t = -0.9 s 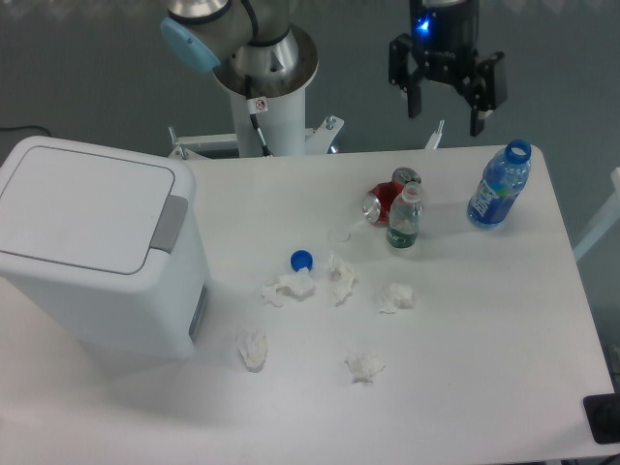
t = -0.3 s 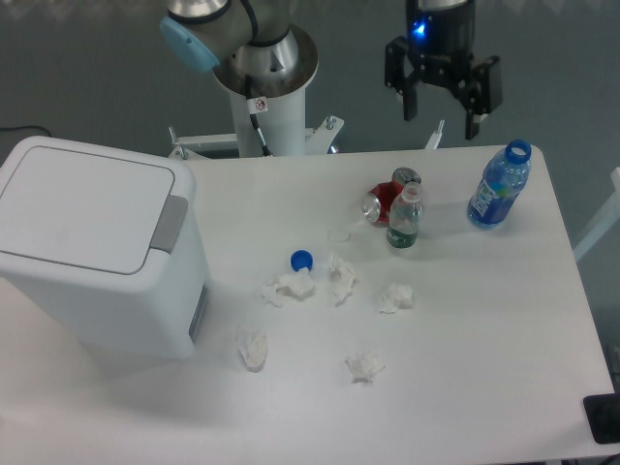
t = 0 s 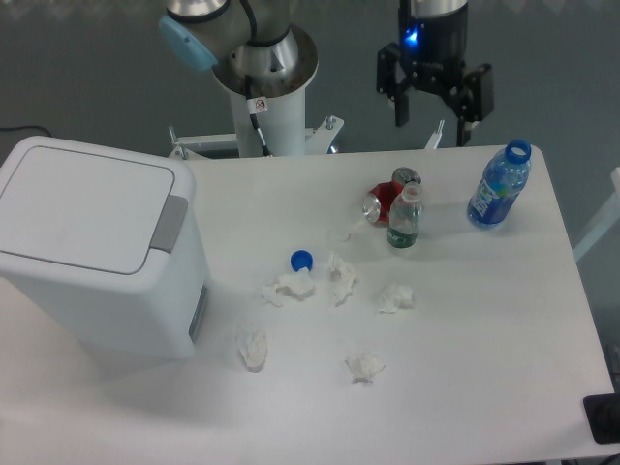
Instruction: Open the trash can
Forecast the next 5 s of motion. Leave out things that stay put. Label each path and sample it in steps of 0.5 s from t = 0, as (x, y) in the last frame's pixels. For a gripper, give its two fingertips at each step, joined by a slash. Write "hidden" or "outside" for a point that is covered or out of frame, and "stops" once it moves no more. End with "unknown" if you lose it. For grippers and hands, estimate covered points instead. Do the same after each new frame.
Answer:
gripper: (463, 143)/(405, 125) (430, 167)/(372, 148) (391, 195)/(331, 177) (366, 205)/(300, 192) (349, 213)/(278, 200) (301, 236)/(230, 217) (271, 248)/(201, 225) (254, 254)/(186, 230) (246, 255)/(179, 229) (243, 256)/(176, 230) (240, 256)/(174, 229)

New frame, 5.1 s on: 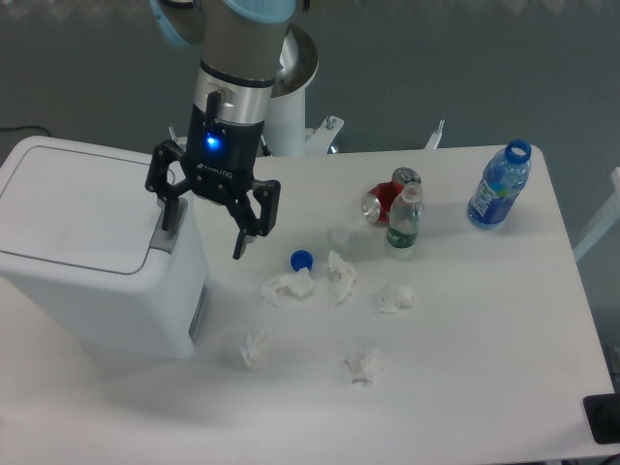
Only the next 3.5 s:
white trash can lid: (82, 208) (82, 208) (82, 208) (82, 208) (82, 208) (58, 196) (34, 184) (15, 174)
gripper: (235, 256)/(169, 229) (234, 256)/(168, 229) (234, 257)/(169, 230) (234, 257)/(169, 231) (235, 258)/(170, 231) (239, 257)/(174, 231) (240, 257)/(175, 231) (271, 242)/(200, 219)

